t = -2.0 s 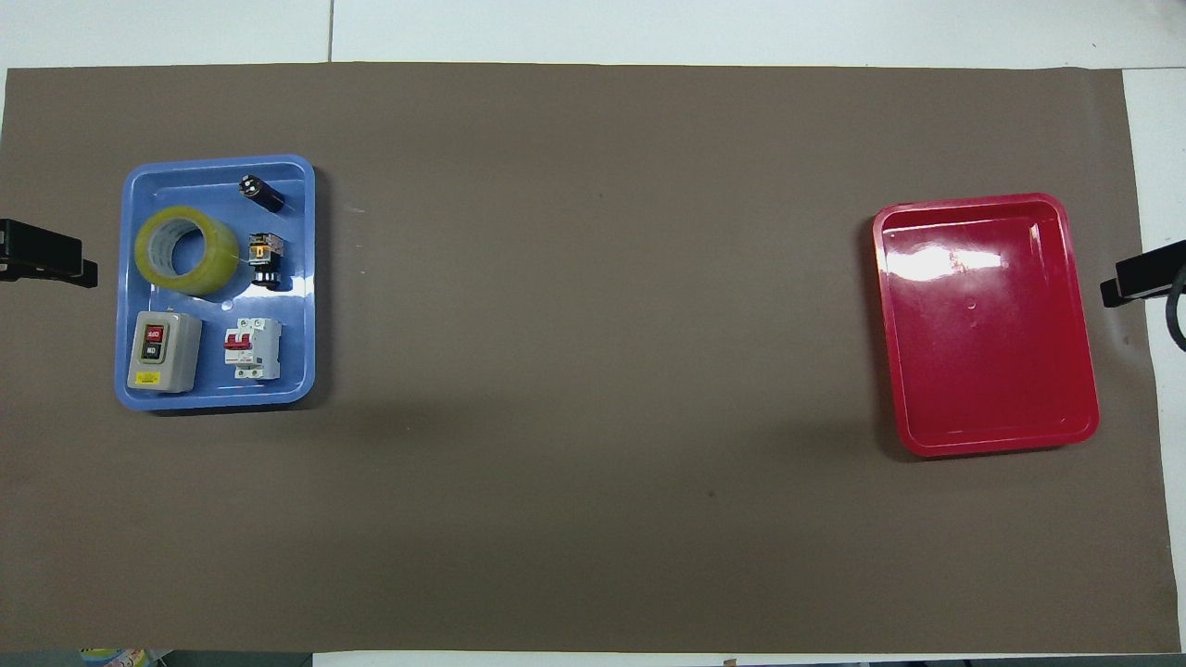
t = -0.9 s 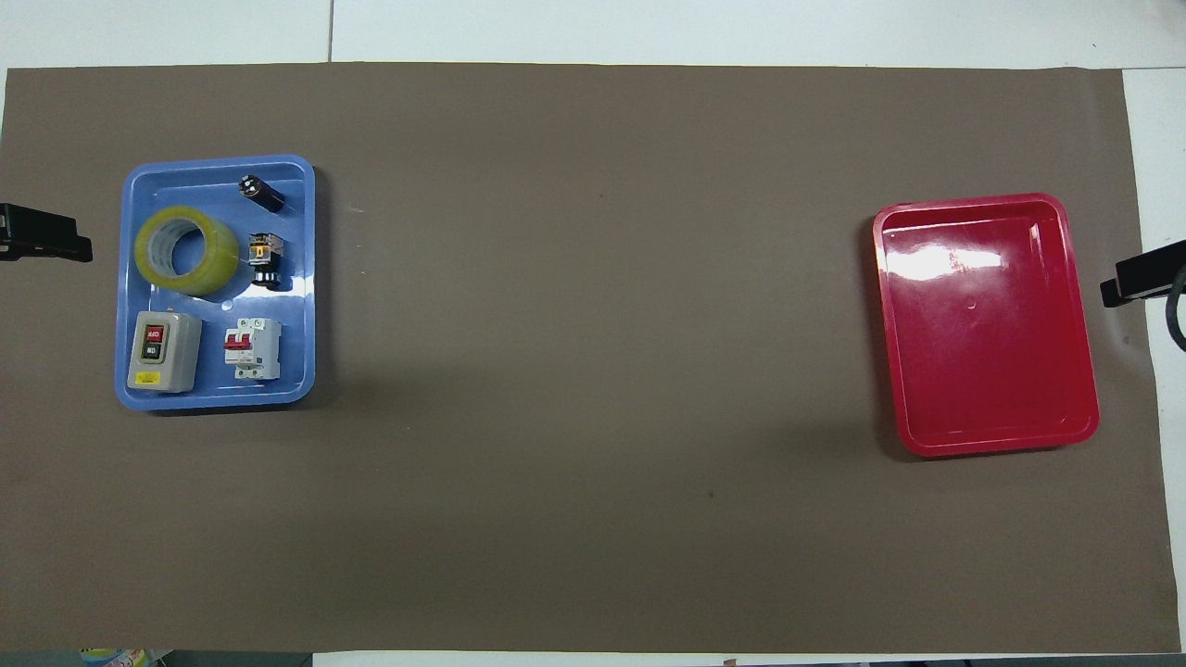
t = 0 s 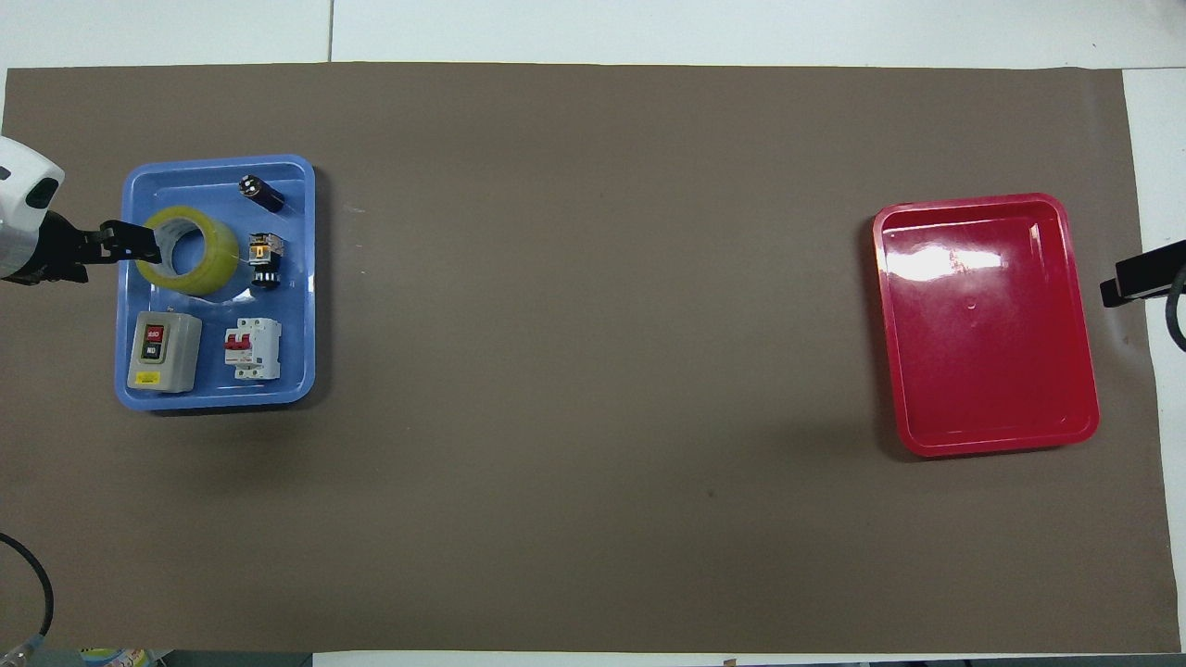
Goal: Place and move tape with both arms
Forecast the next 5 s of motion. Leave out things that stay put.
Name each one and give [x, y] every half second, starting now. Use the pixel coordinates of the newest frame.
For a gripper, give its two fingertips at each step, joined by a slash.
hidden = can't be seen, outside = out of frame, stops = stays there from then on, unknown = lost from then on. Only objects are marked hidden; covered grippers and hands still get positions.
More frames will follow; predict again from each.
yellow tape roll: [187, 250] [187, 250] [187, 250] [189, 252] [198, 263] [175, 255] [299, 255] [520, 297] [612, 304] stops
robot's left gripper: [150, 251]/[80, 269] [154, 259]/[89, 287] [180, 259]/[121, 286] [183, 259]/[125, 285] [185, 274]/[164, 283] [151, 266]/[136, 272] [276, 267]/[259, 273] [497, 305]/[482, 310] [584, 306]/[570, 309] [606, 307]/[554, 319] [491, 304]/[421, 321]
robot's right gripper: outside/[1116, 292] outside/[1115, 292] outside/[1115, 292] outside/[1115, 292] outside/[1115, 292] outside/[1115, 292] outside/[1115, 292] outside/[1115, 293] outside/[1114, 295] outside/[1108, 301] [1117, 280]/[1017, 293]

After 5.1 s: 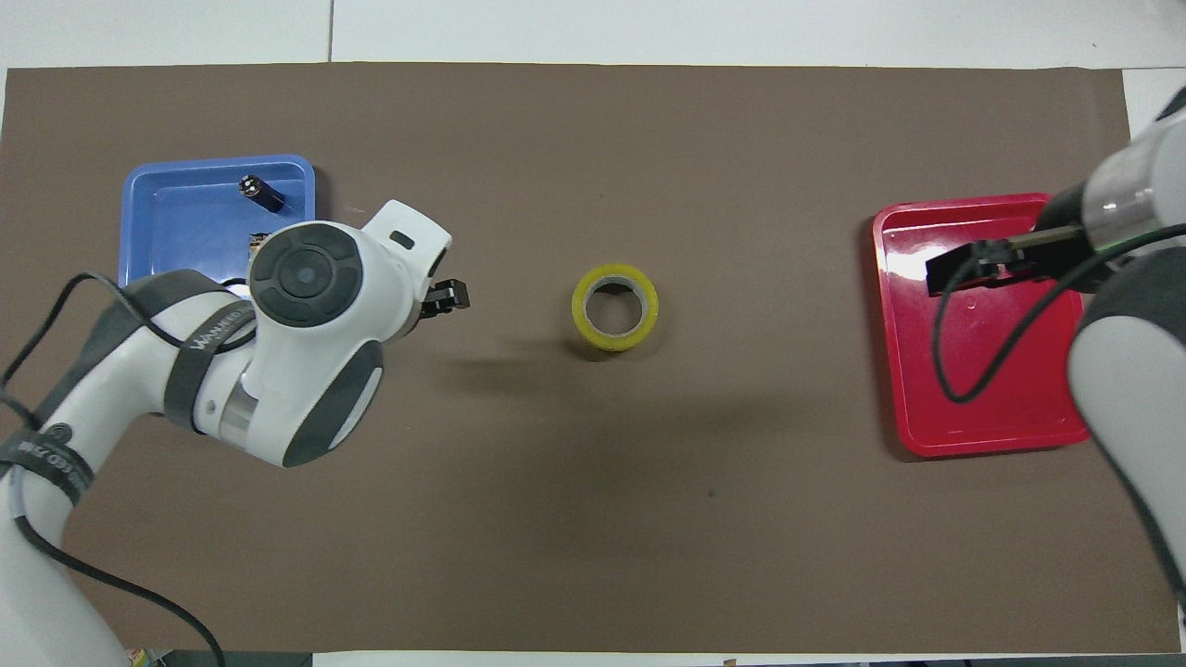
yellow tape roll: [615, 308] [615, 308] [615, 308] [623, 303] [667, 278] [918, 242] [1011, 284] [985, 333] [986, 343] stops
robot's left gripper: [447, 302]/[374, 318] [278, 261]/[196, 278] [126, 245]/[27, 262] [110, 281]/[10, 301] [113, 286]/[12, 305] stops
robot's right gripper: [1032, 269]/[934, 283] [727, 264]/[650, 266] [688, 289]/[623, 294] [676, 300]/[641, 302] [710, 280]/[695, 280] [983, 230]/[966, 233] [1063, 271]/[1047, 275] [1034, 321]/[1020, 324] [1051, 327]/[1019, 334] [1170, 254]/[1081, 272] outside/[1159, 275]

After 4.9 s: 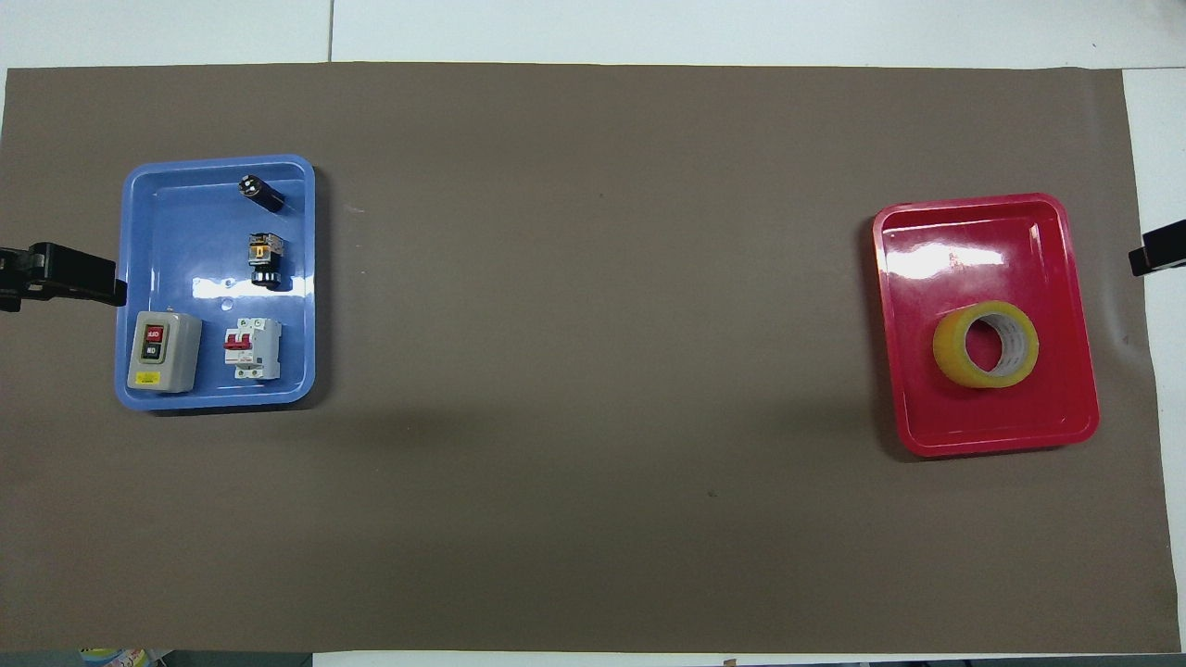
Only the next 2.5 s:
robot's right gripper: outside/[1140, 257] outside/[1138, 308] outside/[1107, 310] [1184, 306]/[1077, 317] outside/[1086, 317] outside/[1090, 316]

